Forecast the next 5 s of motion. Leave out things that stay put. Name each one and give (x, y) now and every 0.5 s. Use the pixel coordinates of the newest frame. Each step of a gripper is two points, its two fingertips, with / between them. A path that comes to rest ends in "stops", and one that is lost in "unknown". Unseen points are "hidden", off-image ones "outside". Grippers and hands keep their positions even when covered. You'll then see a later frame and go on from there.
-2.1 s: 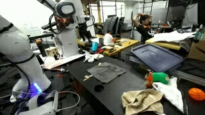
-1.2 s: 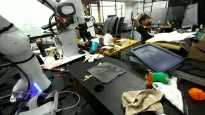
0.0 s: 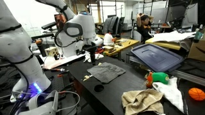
gripper: (95, 65)/(94, 58) (97, 72)/(98, 64) (100, 78)/(101, 70) (101, 84)/(103, 75) (104, 85)/(105, 77) (104, 83)/(105, 76) (105, 85)/(106, 80) (107, 80)/(107, 80) (109, 72)/(108, 72) (107, 60)/(107, 60) (103, 56)/(103, 56)

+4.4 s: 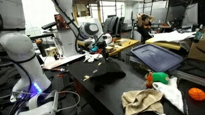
dark grey cloth: (109, 69) (107, 68) (106, 68) (104, 68) (104, 68) (104, 76) (104, 77) (104, 77) (105, 79) (104, 84) (103, 84)
gripper: (108, 62)/(108, 62) (104, 56)/(104, 56) (103, 60)/(103, 60) (104, 64)/(104, 64) (104, 63)/(104, 63) (101, 73)/(101, 73) (97, 77)/(97, 77) (95, 78)/(95, 78) (98, 82)/(98, 82) (103, 86)/(106, 80) (103, 70)/(105, 62)

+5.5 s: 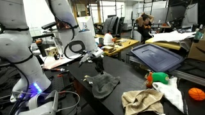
dark grey cloth: (103, 84) (103, 84) (103, 84) (103, 84) (104, 83) (105, 78) (106, 75) (106, 75) (106, 75) (106, 75) (107, 71)
gripper: (103, 74)/(103, 70) (106, 73)/(106, 73) (103, 72)/(103, 72) (102, 74)/(102, 74) (103, 74)/(103, 74) (106, 70)/(106, 70) (109, 64)/(109, 64) (110, 63)/(110, 63) (108, 69)/(108, 69) (108, 68)/(108, 68) (109, 65)/(109, 65)

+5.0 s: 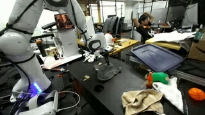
gripper: (109, 65)/(109, 65) (110, 63)/(110, 63) (107, 64)/(106, 62) (100, 76)/(102, 71) (95, 81)/(99, 75) (96, 81)/(101, 75) (100, 78)/(103, 73) (99, 78)/(102, 72) (101, 80)/(105, 74) (102, 79)/(105, 74) (103, 79)/(104, 78)

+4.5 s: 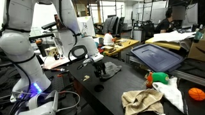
dark grey cloth: (108, 70) (108, 70) (108, 71) (108, 69) (108, 68) (108, 66) stops
gripper: (102, 79)/(105, 74) (103, 79)/(104, 77) (104, 78)/(104, 78) (105, 74)/(105, 74) (106, 66)/(106, 66) (107, 58)/(107, 58) (107, 56)/(107, 56) (106, 55)/(106, 55) (107, 55)/(107, 55) (109, 54)/(109, 54) (109, 56)/(109, 56)

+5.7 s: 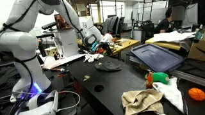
gripper: (113, 56)/(112, 53) (113, 60)/(114, 56) (115, 68)/(118, 62) (117, 68)/(121, 62) (118, 68)/(121, 62) (119, 68)/(120, 61) (120, 70)/(121, 63) (121, 71)/(122, 66) (122, 70)/(122, 68) (119, 67)/(119, 66) (116, 59)/(116, 58)

